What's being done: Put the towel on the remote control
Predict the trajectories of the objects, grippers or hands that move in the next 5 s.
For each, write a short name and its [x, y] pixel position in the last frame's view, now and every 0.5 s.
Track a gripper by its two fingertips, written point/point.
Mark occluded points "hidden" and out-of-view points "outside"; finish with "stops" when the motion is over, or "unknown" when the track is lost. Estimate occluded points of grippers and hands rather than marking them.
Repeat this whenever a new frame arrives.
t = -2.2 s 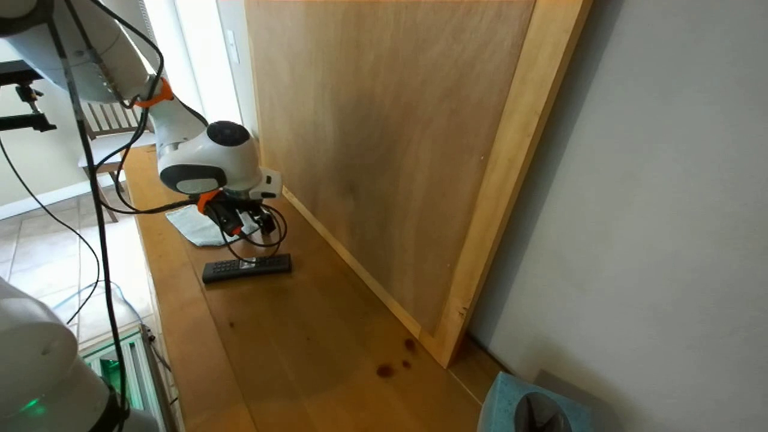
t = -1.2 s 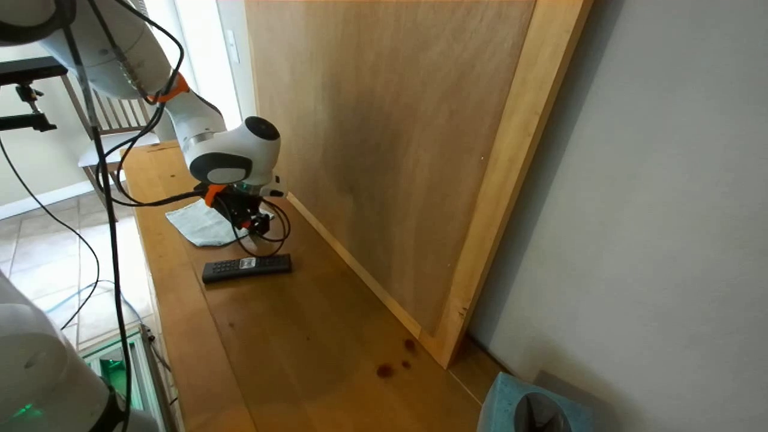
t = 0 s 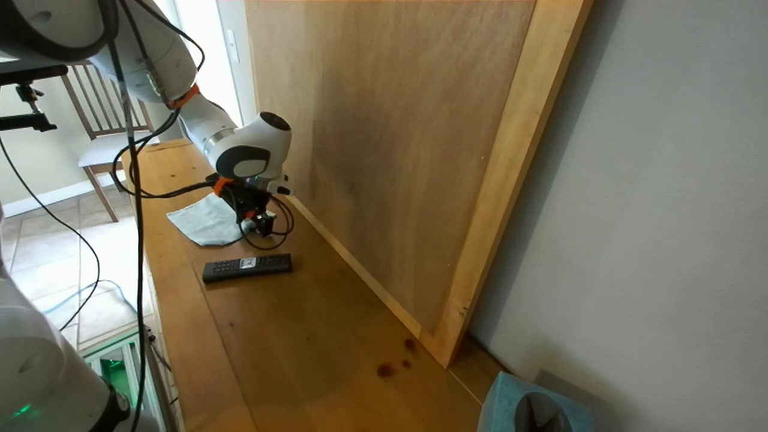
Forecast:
light blue towel: [217, 221] [218, 220] [209, 218] [202, 216] [203, 219] [219, 237] [224, 254] [228, 270] [230, 283] stops
gripper: [252, 235]/[240, 224] [248, 224]/[246, 222] [232, 211]/[231, 209] [198, 195]/[197, 194] [202, 202]/[201, 201] [224, 218]/[224, 217] [226, 240]/[227, 239] [225, 268]/[229, 266] [217, 260]/[228, 254] [186, 206]/[212, 193] [175, 192]/[206, 178]

